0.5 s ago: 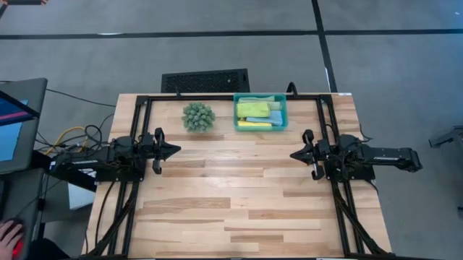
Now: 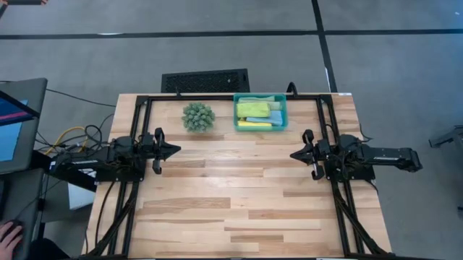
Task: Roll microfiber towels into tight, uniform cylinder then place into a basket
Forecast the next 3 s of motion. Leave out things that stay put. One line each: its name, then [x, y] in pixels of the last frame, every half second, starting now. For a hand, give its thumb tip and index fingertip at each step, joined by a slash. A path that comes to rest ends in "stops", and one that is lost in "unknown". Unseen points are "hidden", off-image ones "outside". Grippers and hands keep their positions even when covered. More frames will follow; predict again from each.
hand on the left: [12, 253]/[22, 236] [15, 250]/[22, 236] [17, 248]/[22, 235] [19, 244]/[21, 233] [19, 236]/[20, 226] [15, 247]/[21, 230] [9, 253]/[21, 235]

